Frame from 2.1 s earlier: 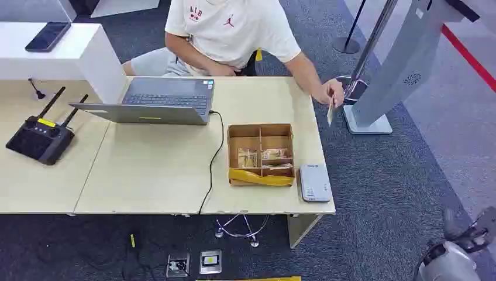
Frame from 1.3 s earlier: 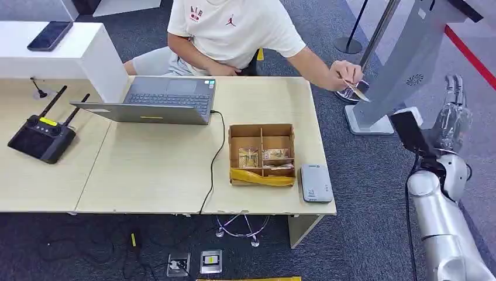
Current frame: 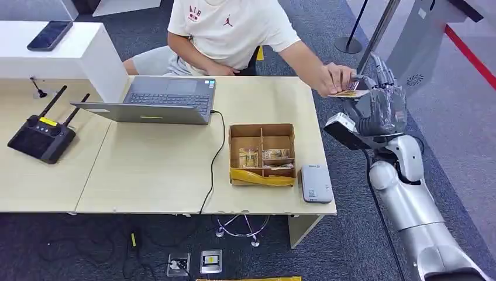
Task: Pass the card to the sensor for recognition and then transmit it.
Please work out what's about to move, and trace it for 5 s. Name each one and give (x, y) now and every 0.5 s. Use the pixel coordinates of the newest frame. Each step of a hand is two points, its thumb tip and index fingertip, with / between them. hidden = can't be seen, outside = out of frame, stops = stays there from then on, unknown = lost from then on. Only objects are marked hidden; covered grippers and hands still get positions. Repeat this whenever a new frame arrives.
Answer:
yellow printed card: (349, 94) (346, 102) (341, 122) (332, 152) (327, 166) (319, 173) (316, 176) (317, 164) (312, 134) (299, 102) (292, 96)
robot hand: (354, 96)/(354, 77) (351, 101)/(352, 87) (345, 120)/(346, 108) (337, 151)/(337, 139) (329, 166)/(328, 156) (321, 175)/(318, 166) (319, 177)/(314, 170) (319, 165)/(315, 157) (316, 136)/(311, 127) (303, 105)/(297, 96) (308, 104)/(298, 73)
human hand on the right: (333, 92)/(344, 89) (312, 111)/(320, 111) (295, 123)/(301, 127) (289, 124)/(295, 133) (289, 124)/(295, 134) (289, 124)/(295, 134) (289, 124)/(295, 134) (295, 124)/(300, 131) (299, 117)/(303, 120) (288, 102)/(295, 99) (289, 91)/(296, 93)

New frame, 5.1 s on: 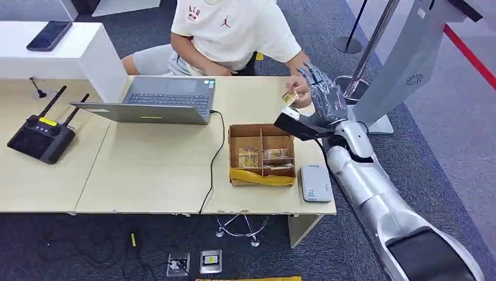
yellow printed card: (291, 96) (287, 121) (283, 120) (285, 119) hidden hidden hidden hidden hidden hidden hidden
robot hand: (309, 106)/(299, 69) (322, 120)/(326, 88) (342, 155)/(346, 126) (335, 172)/(338, 142) (318, 172)/(315, 139) (301, 172)/(292, 135) (289, 172)/(278, 134) (288, 172)/(277, 139) (289, 170)/(281, 153) (289, 167)/(285, 158) (290, 162)/(288, 153)
human hand on the right: (290, 88)/(297, 93) (291, 121)/(295, 130) (287, 119)/(292, 127) (282, 118)/(287, 124) (275, 119)/(281, 124) (269, 121)/(275, 124) stops

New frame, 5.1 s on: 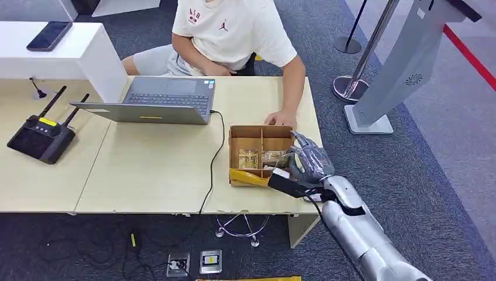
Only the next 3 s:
pale plastic-wrapped card: (279, 159) (297, 128) (311, 69) (299, 82) (286, 95) (274, 109) (274, 154)
robot hand: (291, 161)/(288, 152) (308, 122)/(303, 116) (318, 68)/(314, 58) (326, 71)/(328, 47) (334, 74)/(341, 36) (343, 78)/(355, 25) (443, 163)/(471, 156)
human hand on the right: (266, 123)/(275, 125) (270, 120)/(280, 122) (292, 112)/(301, 113) (289, 107)/(294, 111) (285, 103)/(287, 109) (282, 99)/(281, 106) (283, 146)/(281, 154)

